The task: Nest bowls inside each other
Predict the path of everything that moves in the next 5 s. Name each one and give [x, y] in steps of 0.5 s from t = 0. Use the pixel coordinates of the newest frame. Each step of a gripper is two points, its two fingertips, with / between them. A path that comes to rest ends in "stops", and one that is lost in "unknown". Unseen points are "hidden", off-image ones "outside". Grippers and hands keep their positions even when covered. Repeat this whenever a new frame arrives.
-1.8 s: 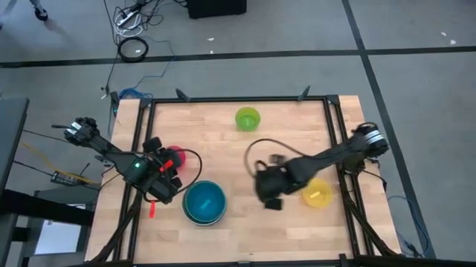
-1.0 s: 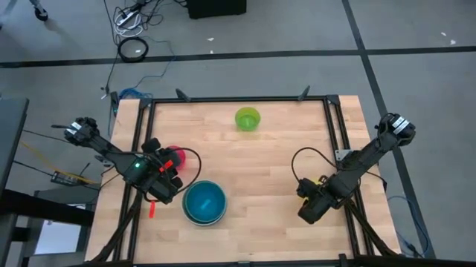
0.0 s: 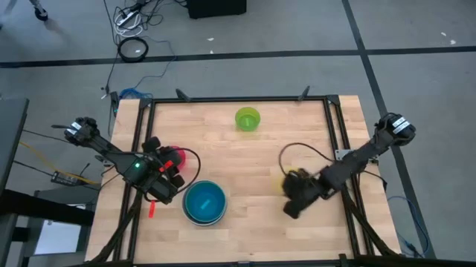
teal bowl: [205, 202] [205, 202] [199, 205] [196, 208] stops
light grey bowl: [205, 203] [205, 203] [200, 206] [196, 208] stops
yellow bowl: [294, 183] [242, 190] [219, 195] hidden hidden [243, 187] [243, 189] [242, 189] [242, 188] [237, 185] [223, 186]
robot's left gripper: [175, 151]/[180, 160] [179, 145]/[185, 153] [176, 143]/[182, 151] [176, 142]/[182, 151] [176, 142]/[182, 151] [176, 142]/[182, 151] [176, 142]/[182, 151] [176, 142]/[182, 151] [176, 142]/[182, 151] [176, 143]/[182, 151] [177, 139]/[183, 147]
robot's right gripper: [283, 195]/[283, 195] [230, 203]/[230, 203] [216, 213]/[216, 213] [211, 207]/[211, 204] [219, 200]/[219, 199] [241, 197]/[240, 196] [244, 209]/[243, 202] [242, 205]/[242, 199] [242, 201]/[242, 200] [239, 194]/[239, 194] [218, 208]/[218, 208]

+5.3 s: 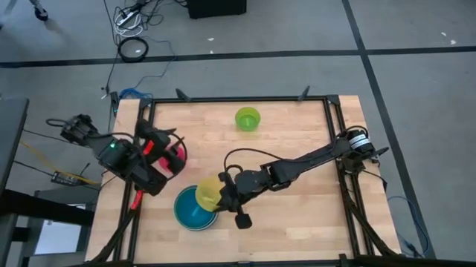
yellow bowl: [211, 194] [203, 200] [199, 205] stops
robot's left gripper: [177, 129]/[184, 137] [176, 123]/[184, 131] [176, 123]/[184, 131] [177, 124]/[184, 132] [174, 150]/[180, 159] [166, 161]/[167, 169] [165, 168]/[165, 176] [165, 168]/[165, 175] [170, 167]/[171, 174] [172, 169]/[174, 174] [177, 168]/[177, 168]
robot's right gripper: [213, 212]/[213, 212] [205, 217]/[205, 217] [202, 220]/[202, 220] [204, 222]/[202, 216] [215, 203]/[214, 196] [255, 180]/[255, 173] [269, 178]/[270, 171] stops

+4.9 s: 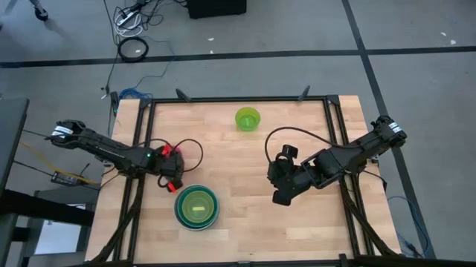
pink bowl: [169, 158] [176, 145] [194, 188] [195, 204] [198, 213] [197, 210] stops
robot's left gripper: [177, 170]/[177, 170] [186, 157]/[186, 157] [197, 203]/[197, 203] [198, 226]/[198, 227] [197, 221]/[197, 224] [197, 225]/[198, 229] [198, 183]/[199, 187] [198, 170]/[199, 174] [194, 168]/[196, 171] stops
robot's right gripper: [268, 177]/[270, 170] [268, 177]/[269, 170] [268, 171]/[270, 165] [268, 169]/[270, 163] [268, 169]/[270, 163] [268, 169]/[270, 163] [253, 135]/[256, 130] [237, 129]/[239, 126] [237, 128]/[239, 125] [244, 123]/[246, 120] [244, 126]/[246, 123]

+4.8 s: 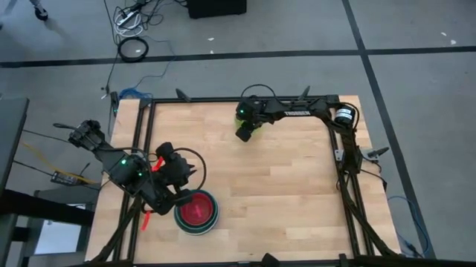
teal bowl: [196, 211] [196, 211] [196, 211] [196, 211] [196, 211] [196, 211] [196, 211] [196, 211] [196, 211] [196, 210] [199, 198]
light grey bowl: [196, 213] [196, 213] [196, 213] [196, 213] [196, 213] [196, 213] [196, 213] [196, 213] [196, 213] [196, 211] [200, 199]
yellow bowl: [196, 211] [196, 211] [196, 211] [196, 211] [196, 211] [196, 211] [196, 211] [196, 211] [196, 210] [196, 209] [200, 197]
pink bowl: [196, 209] [196, 209] [196, 209] [196, 209] [196, 209] [196, 209] [196, 209] [196, 209] [196, 209] [196, 208] [200, 196]
green bowl: [249, 124] hidden hidden hidden hidden [199, 198] [197, 205] [196, 208] [196, 208] [196, 207] [200, 196]
robot's left gripper: [195, 166]/[196, 170] [195, 166]/[196, 170] [194, 166]/[196, 170] [195, 166]/[196, 169] [195, 165]/[196, 168] [197, 149]/[199, 152] [195, 146]/[197, 150] [198, 160]/[200, 163] [172, 252]/[172, 256] [189, 252]/[189, 256] [193, 220]/[193, 224]
robot's right gripper: [245, 127]/[247, 124] [240, 124]/[242, 122] [238, 130]/[240, 127] [241, 131]/[241, 131] [226, 177]/[226, 177] [204, 214]/[204, 214] [202, 219]/[202, 217] [209, 218]/[207, 211] [250, 175]/[250, 167] [275, 166]/[277, 157] [275, 168]/[276, 159]

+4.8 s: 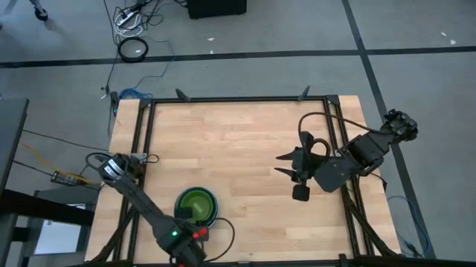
teal bowl: [196, 208] [205, 183] [215, 157] [219, 147] stops
light grey bowl: [196, 209] [206, 184] [215, 158] [219, 148] stops
yellow bowl: [196, 207] [206, 182] [216, 157] [219, 147] stops
pink bowl: [196, 206] [206, 181] [216, 157] [219, 147] stops
green bowl: [196, 205] [206, 181] [216, 156] [219, 146] stops
robot's left gripper: [190, 234]/[190, 238] [204, 194]/[204, 197] [222, 166]/[222, 169] [210, 120]/[211, 125] [223, 104]/[224, 108] [190, 118]/[190, 120] [194, 138]/[195, 140] [192, 146]/[193, 147] [183, 137]/[183, 138] [159, 126]/[159, 126] [176, 142]/[176, 142]
robot's right gripper: [275, 168]/[276, 160] [275, 169]/[276, 161] [275, 168]/[276, 160] [243, 164]/[240, 154] [266, 126]/[262, 118] [303, 141]/[298, 132] [294, 152]/[291, 144] [290, 148]/[287, 142] [321, 151]/[315, 145] [329, 146]/[324, 139] [309, 160]/[305, 154]

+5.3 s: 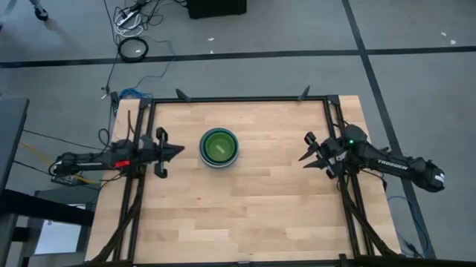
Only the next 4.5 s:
robot's left gripper: [184, 149]/[184, 149] [184, 147]/[184, 148] [183, 145]/[183, 145] [181, 141]/[181, 141] [181, 141]/[181, 141] [181, 141]/[181, 141] [181, 140]/[181, 140] [181, 141]/[181, 141] stops
robot's right gripper: [303, 166]/[300, 160] [309, 166]/[304, 161] [308, 164]/[304, 159] [333, 152]/[326, 147] [312, 160]/[304, 155] [350, 170]/[342, 164] [346, 169]/[339, 163] [313, 165]/[309, 159] [298, 163]/[296, 157] [296, 158]/[295, 153]

